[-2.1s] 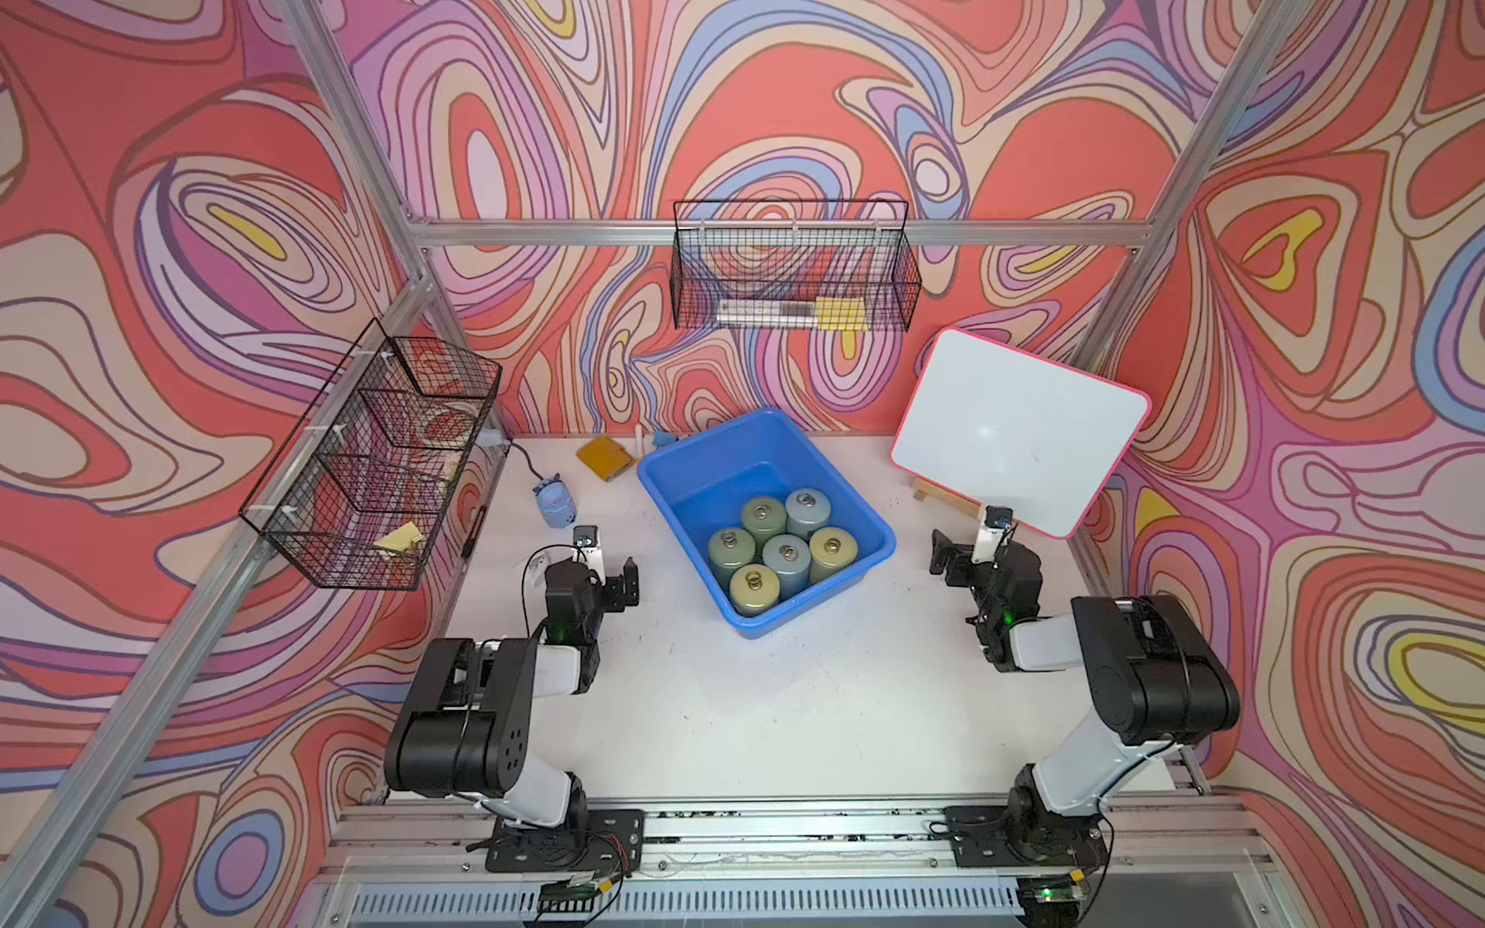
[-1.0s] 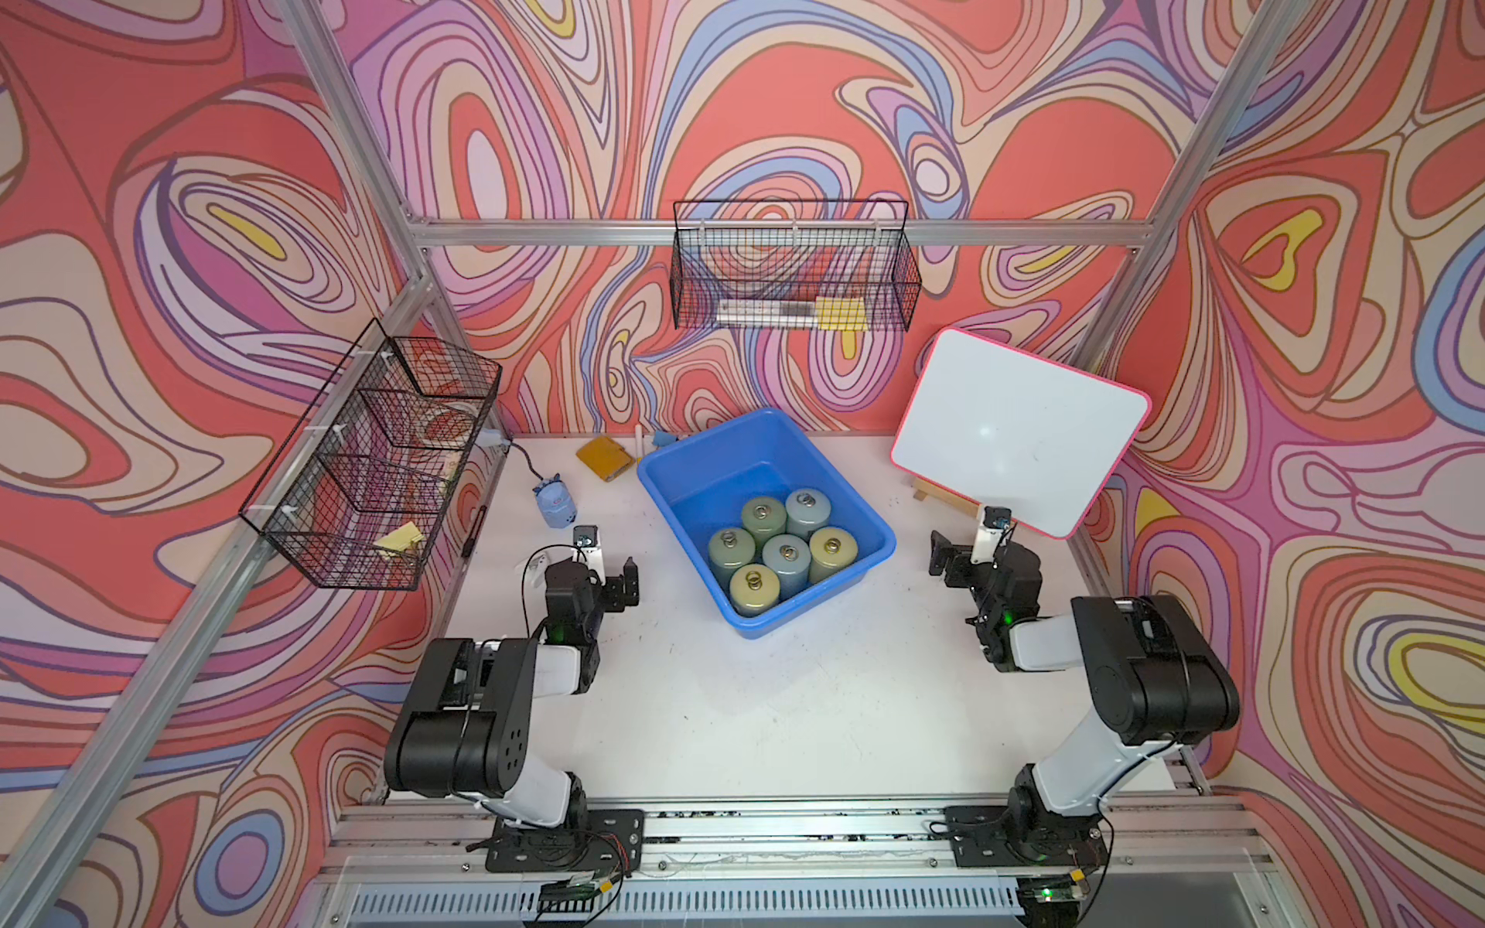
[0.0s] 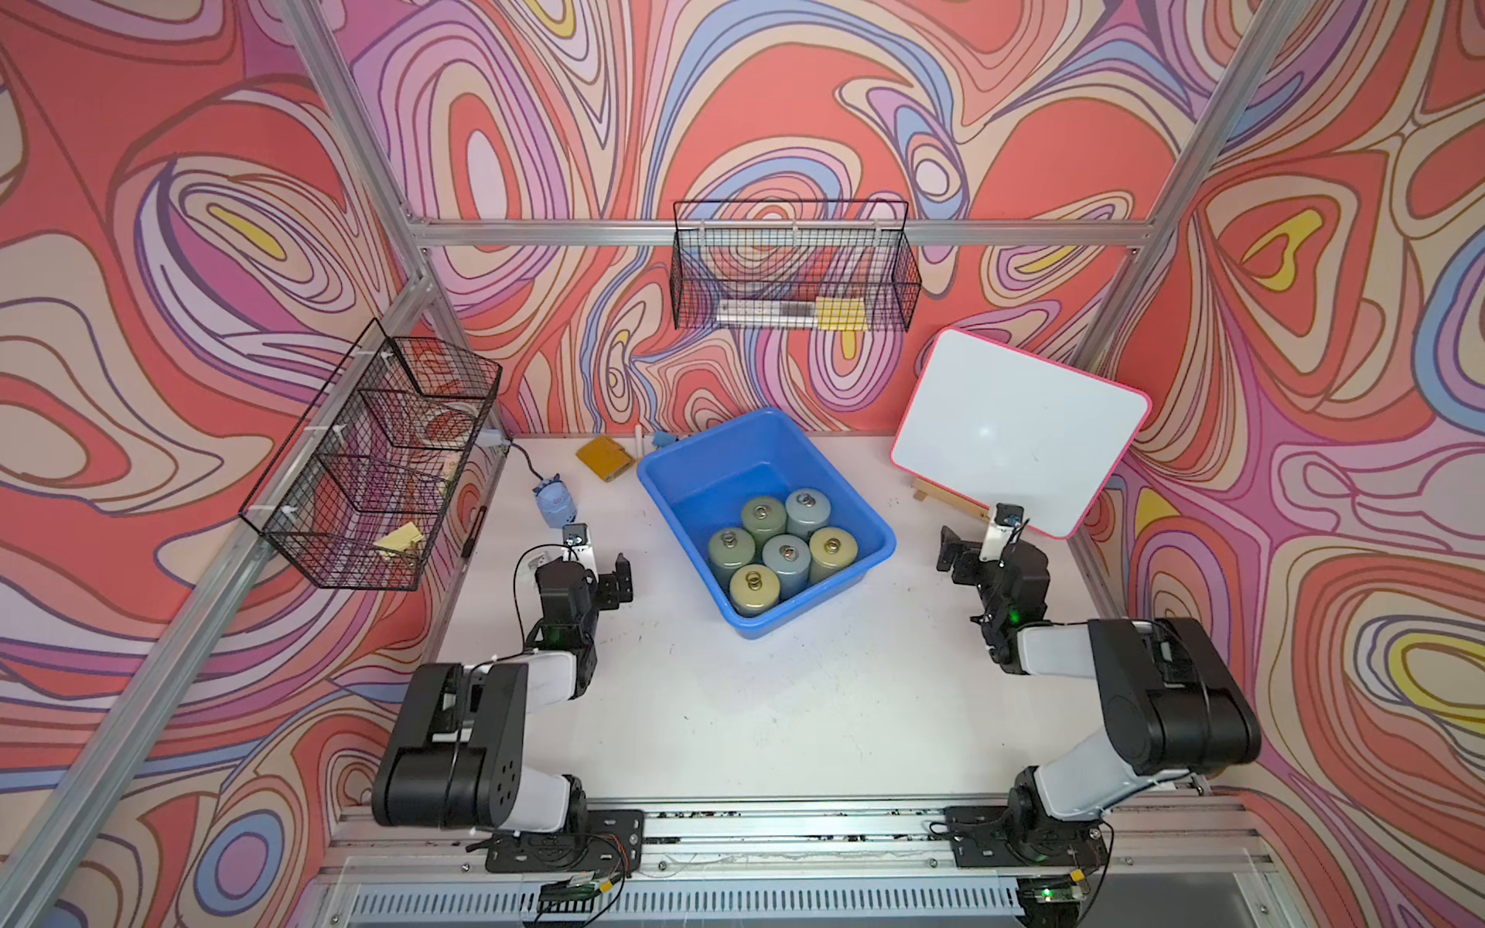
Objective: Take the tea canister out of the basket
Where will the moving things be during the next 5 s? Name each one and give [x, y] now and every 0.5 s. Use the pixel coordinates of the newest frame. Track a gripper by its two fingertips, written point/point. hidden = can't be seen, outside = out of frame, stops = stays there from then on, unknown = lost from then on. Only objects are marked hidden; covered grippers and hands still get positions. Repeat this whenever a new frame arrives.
robot's left gripper: [565, 559]/[621, 556] [522, 553]/[580, 527] [602, 555]/[645, 531] [655, 558]/[694, 537] [674, 549]/[713, 528] [685, 534]/[724, 515] [695, 516]/[734, 496] [705, 497]/[743, 478] [705, 496]/[745, 478] [668, 495]/[714, 478] [658, 512]/[708, 500]
robot's right gripper: [945, 530]/[1000, 536] [935, 483]/[986, 489] [876, 501]/[909, 513] [849, 506]/[879, 516] [841, 511]/[871, 520] [841, 515]/[871, 523] [841, 529]/[873, 536] [838, 537]/[872, 544] [837, 539]/[877, 545] [835, 548]/[879, 553] [849, 547]/[902, 549]

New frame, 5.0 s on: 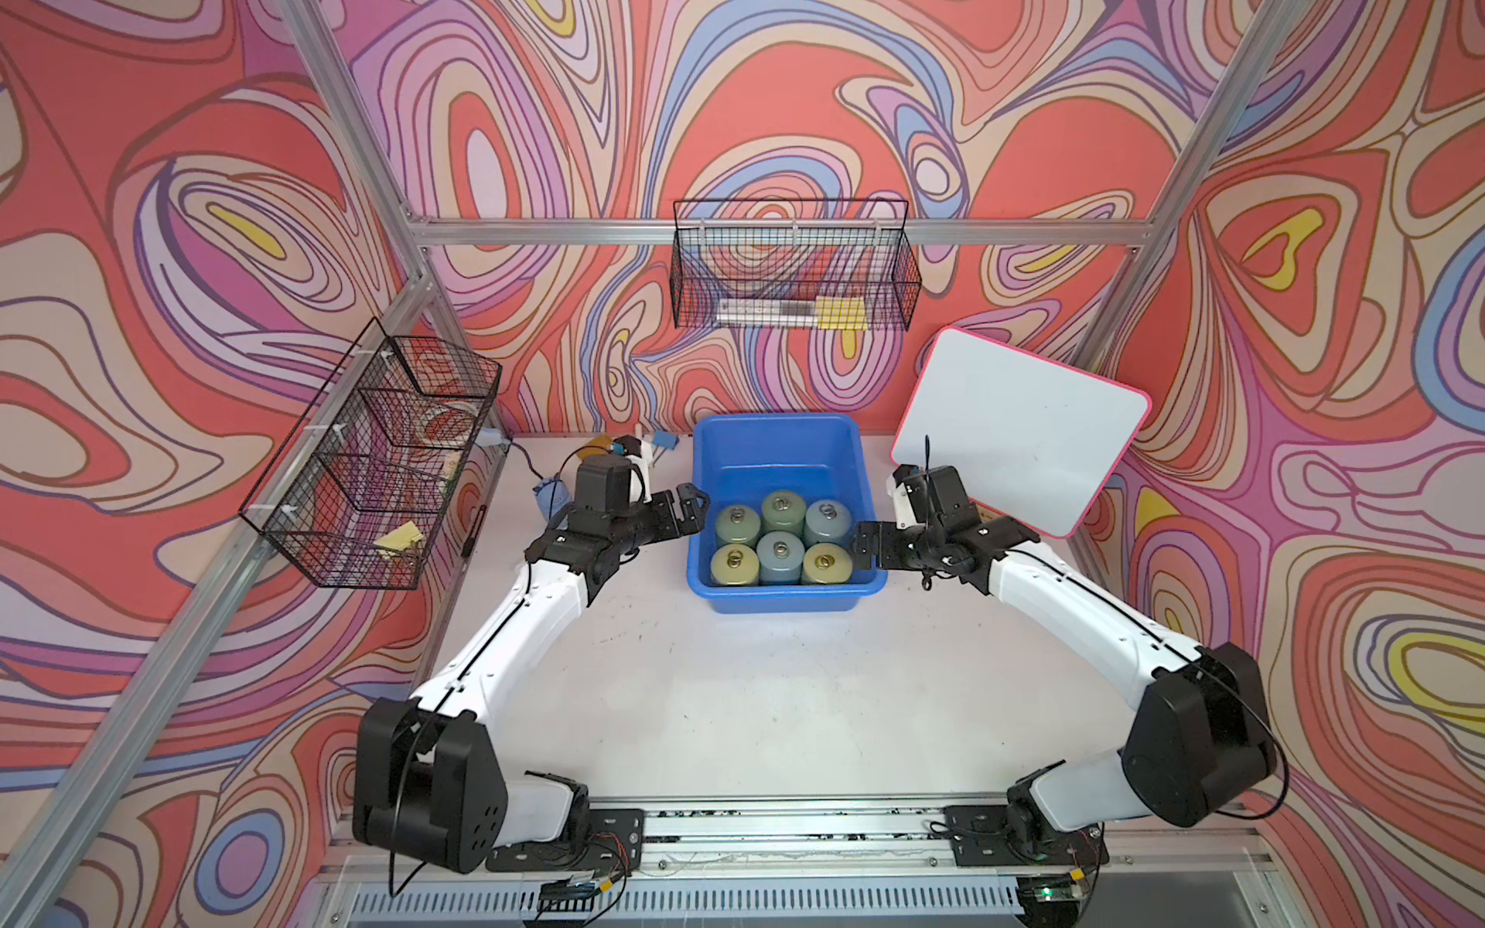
yellow tea canister: [826, 566] [826, 566] [826, 566] [826, 566] [826, 566] [826, 566] [826, 566] [829, 562] [833, 553] [838, 545] [842, 538]
robot's left gripper: [658, 512]/[708, 500] [651, 551]/[702, 544] [640, 559]/[691, 555] stops
robot's right gripper: [849, 547]/[902, 549] [847, 529]/[902, 526] [812, 552]/[868, 541] [803, 567]/[854, 550] [802, 574]/[848, 557] [805, 574]/[848, 559] [805, 574]/[848, 559] [809, 562]/[852, 547] [812, 545]/[858, 530] [817, 535]/[864, 519] [823, 529]/[873, 514]

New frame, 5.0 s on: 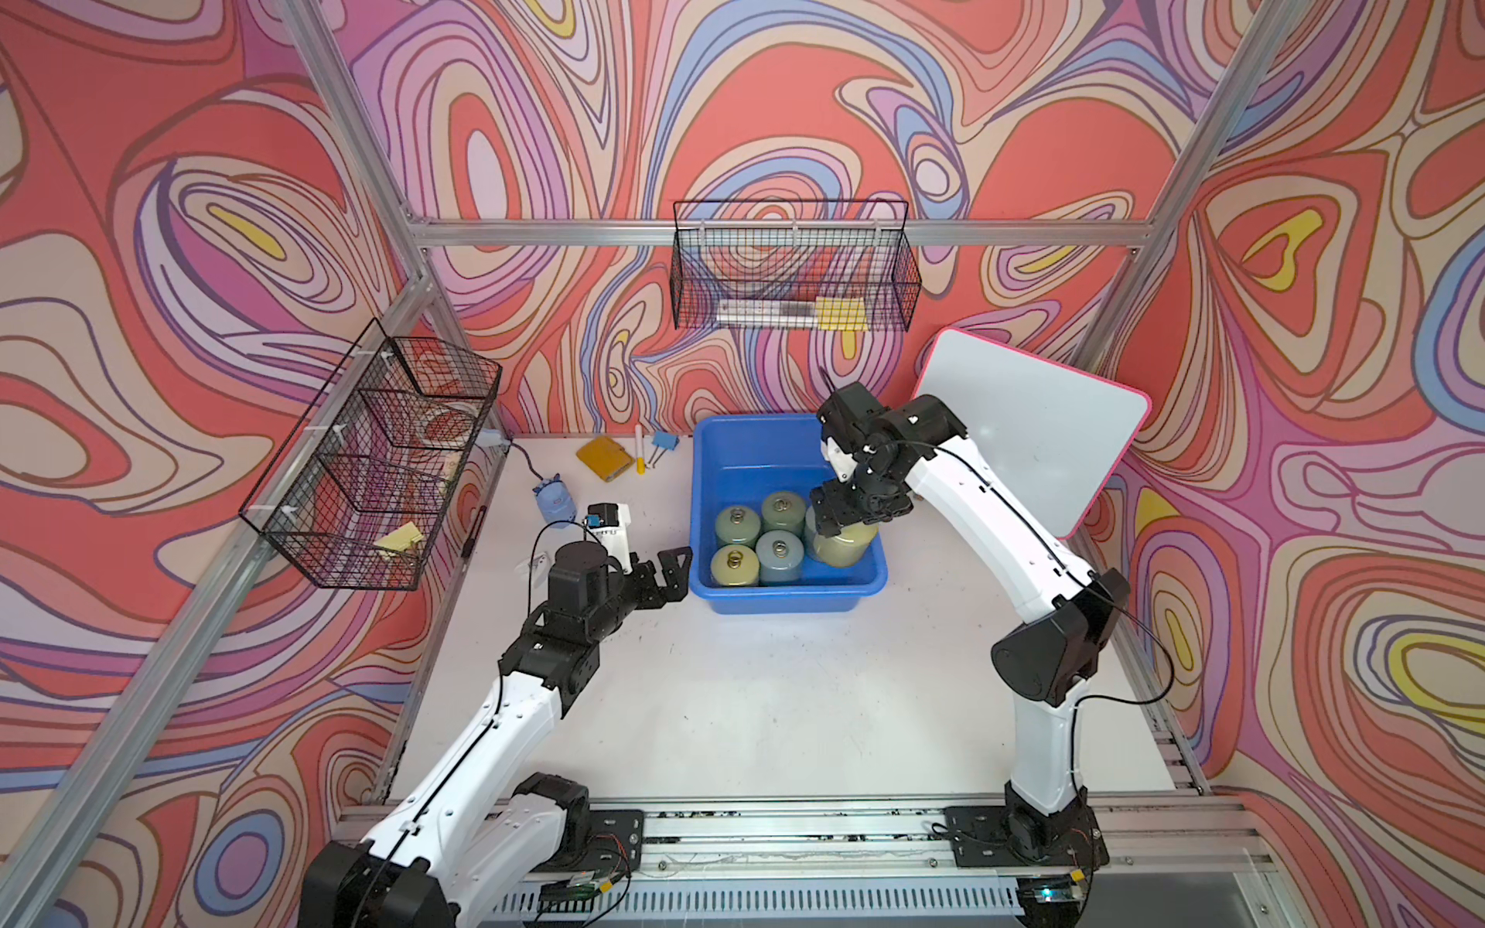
yellow tea canister: [842, 538] [831, 594] [810, 703] [803, 741] [803, 751] stops
robot's left gripper: [639, 557]/[690, 552] [631, 558]/[683, 551] [626, 557]/[679, 551] [626, 557]/[679, 550] [625, 557]/[678, 550] [625, 556]/[678, 549] [624, 556]/[678, 549] [623, 556]/[676, 549] [645, 533]/[697, 526] [698, 532]/[754, 536] [718, 533]/[773, 549]
robot's right gripper: [823, 529]/[872, 514] [812, 587]/[863, 566] [787, 699]/[839, 670] [780, 742]/[833, 716] [775, 752]/[828, 729] [779, 757]/[831, 734] [772, 760]/[833, 733] [762, 719]/[826, 694] [839, 596]/[904, 592] [884, 548]/[948, 547] [884, 550]/[946, 548]

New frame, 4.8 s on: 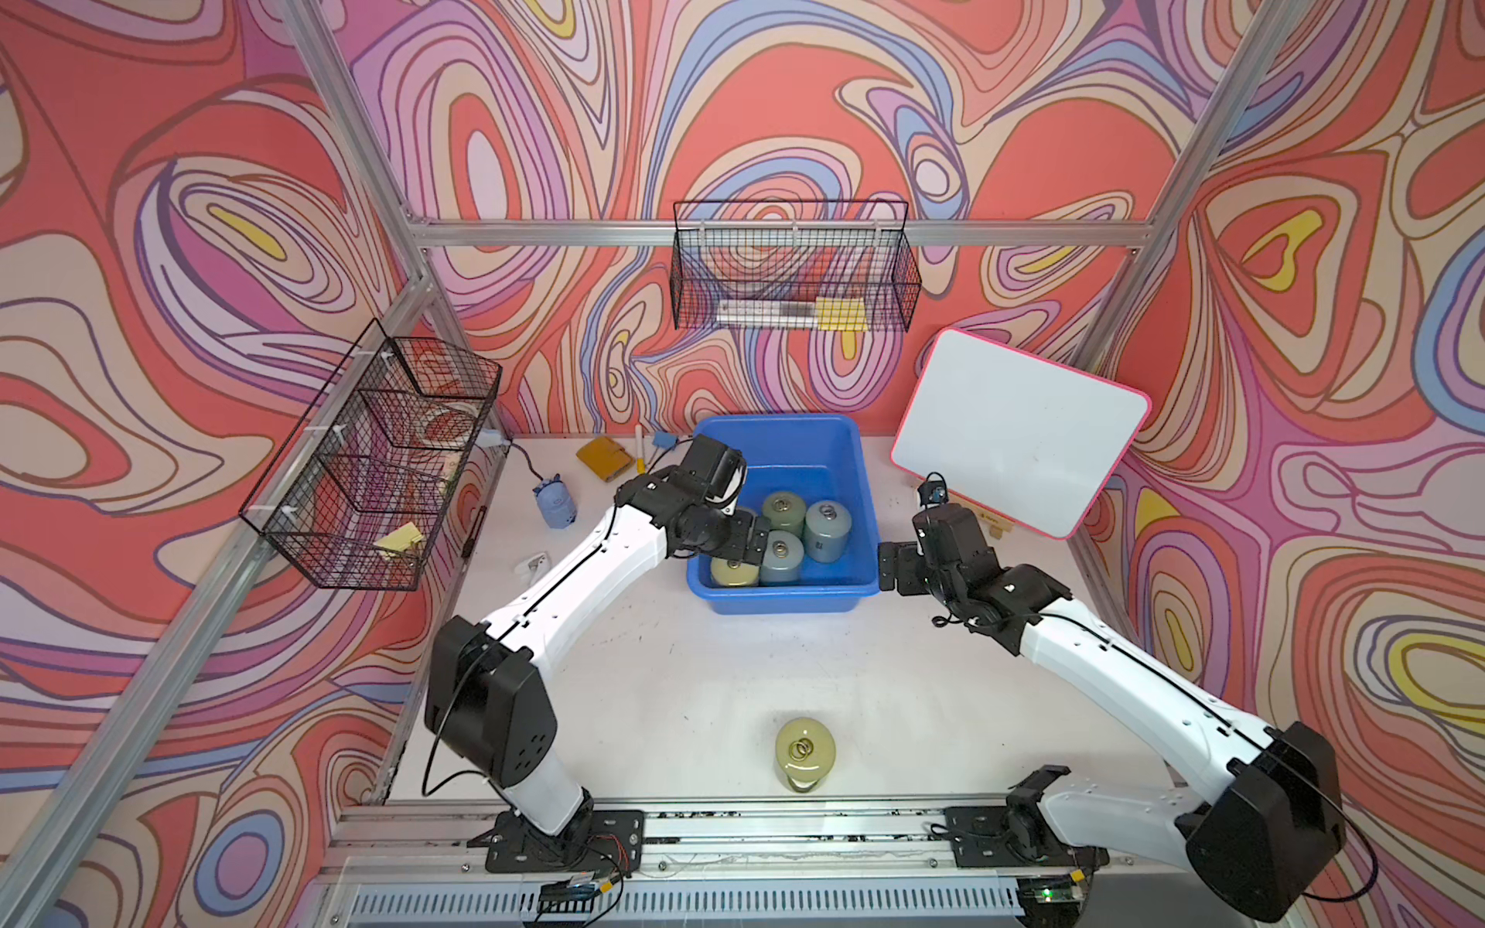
yellow tea canister: [733, 568] [733, 568] [733, 568] [733, 568] [733, 568] [733, 568] [736, 559] [737, 549] [736, 541] [731, 539] [719, 565]
robot's left gripper: [709, 536]/[765, 546] [718, 547]/[771, 566] [719, 553]/[770, 575] [717, 555]/[766, 578] [720, 558]/[764, 578] [720, 557]/[762, 576] [717, 537]/[762, 554] [719, 520]/[765, 538] [716, 514]/[763, 533] [710, 499]/[760, 518] [694, 530]/[748, 550]

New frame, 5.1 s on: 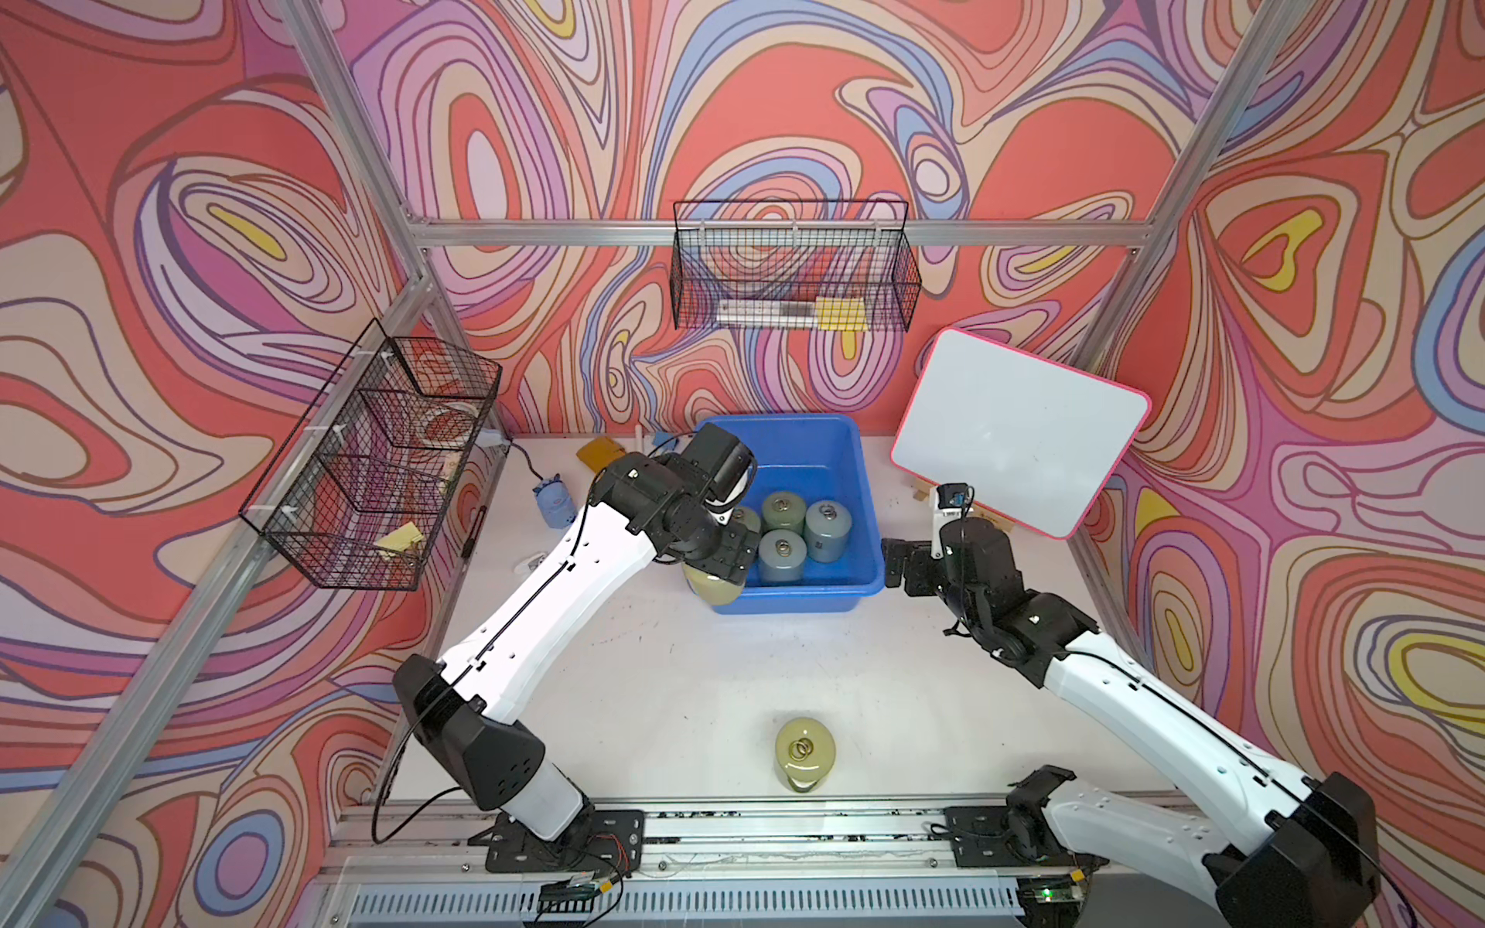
yellow tea canister: [715, 575] [710, 633] [715, 694] [718, 725] [719, 745] stops
robot's left gripper: [691, 543]/[744, 564] [686, 600]/[740, 624] [691, 662]/[744, 688] [697, 697]/[749, 721] [694, 718]/[747, 741] [696, 723]/[749, 745] [692, 724]/[754, 749] [696, 704]/[760, 729] [673, 625]/[740, 643] [659, 597]/[721, 601] [638, 596]/[697, 597]
robot's right gripper: [886, 542]/[948, 541] [886, 543]/[948, 542] [886, 544]/[948, 542] [888, 543]/[950, 541] [888, 544]/[950, 542] [888, 544]/[951, 542] [889, 543]/[952, 542] [889, 543]/[952, 541] [875, 549]/[934, 543] [819, 549]/[866, 541] [777, 551]/[828, 540]

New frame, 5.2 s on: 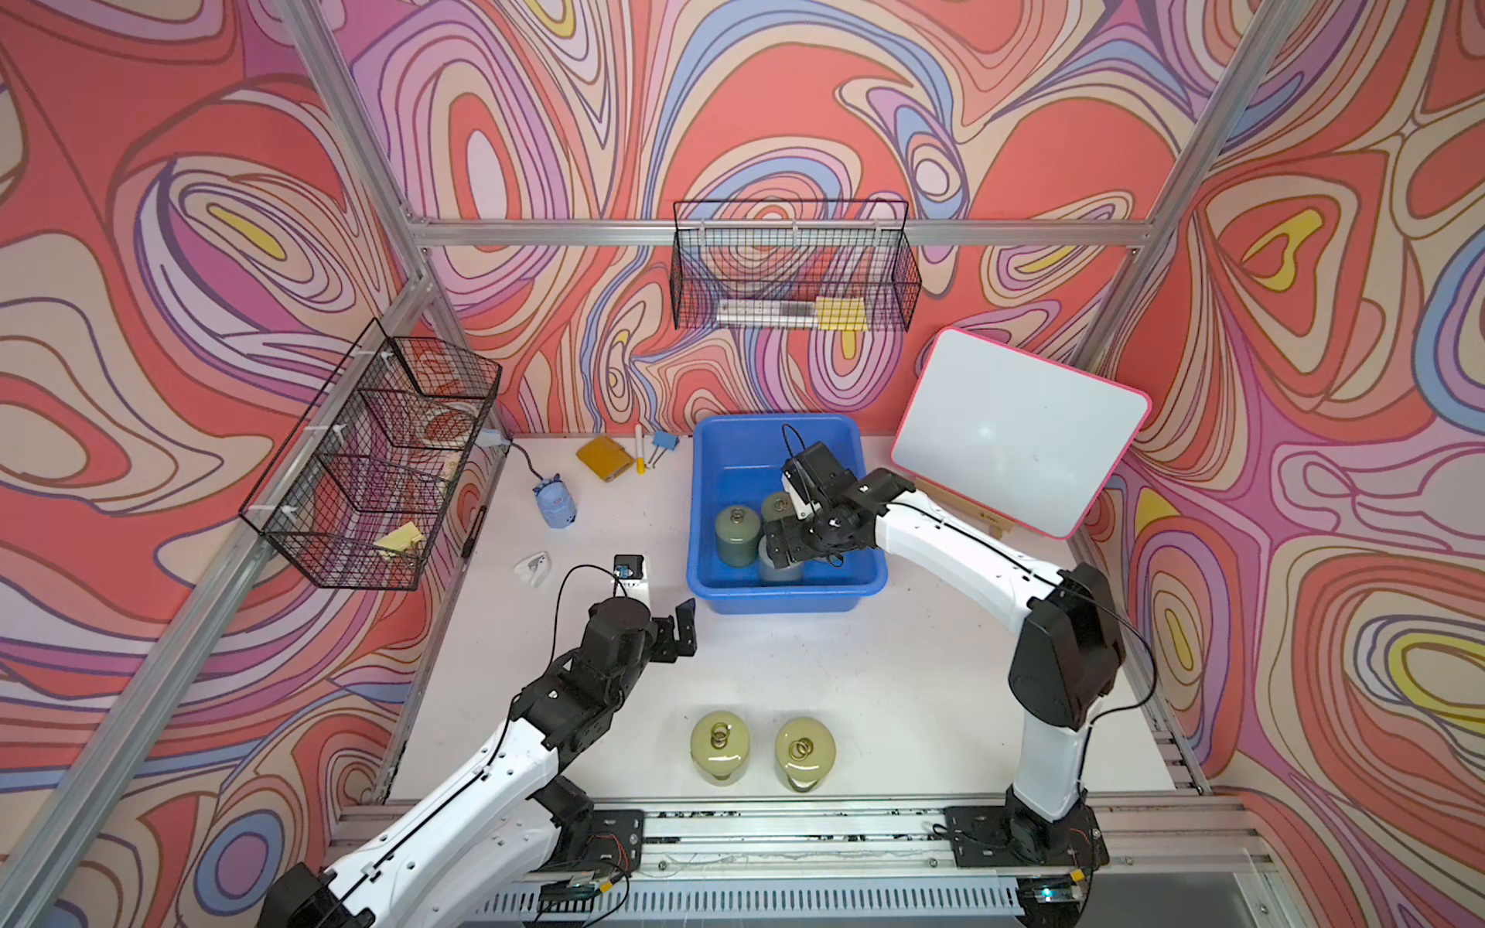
grey-blue tea canister: [782, 557] [782, 557] [782, 557] [782, 557] [782, 557] [782, 557] [786, 552] [793, 548] [809, 537] [839, 573] [863, 606]
robot's right gripper: [772, 552]/[824, 539] [765, 562]/[817, 547] [758, 561]/[809, 547] [760, 560]/[807, 546] [761, 558]/[804, 545] [763, 562]/[806, 548] [765, 545]/[810, 532] [771, 541]/[818, 527] [785, 526]/[835, 512] [816, 550]/[871, 537] [847, 607]/[904, 595]

